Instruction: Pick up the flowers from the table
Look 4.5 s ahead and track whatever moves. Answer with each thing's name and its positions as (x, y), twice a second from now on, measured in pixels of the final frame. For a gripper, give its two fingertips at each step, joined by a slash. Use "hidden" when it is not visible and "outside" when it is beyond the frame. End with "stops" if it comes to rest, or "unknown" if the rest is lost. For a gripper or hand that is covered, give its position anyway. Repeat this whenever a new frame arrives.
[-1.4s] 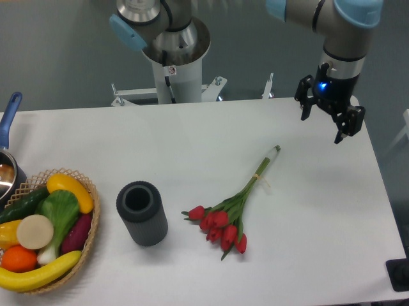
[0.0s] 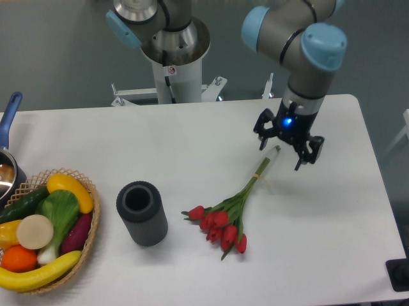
bouquet of red tulips: (234, 204) (234, 204) (234, 204) (234, 204) (234, 204) (233, 203) (232, 202) (235, 202) (241, 199) (243, 185)
gripper: (296, 165)/(264, 147) (275, 182)/(244, 163) (266, 193)/(237, 174) (255, 203)/(227, 185) (253, 204)/(227, 186) (248, 202)/(230, 189) (244, 200)/(234, 193) (245, 199)/(238, 194) (250, 197)/(242, 193) (253, 187)/(243, 183)

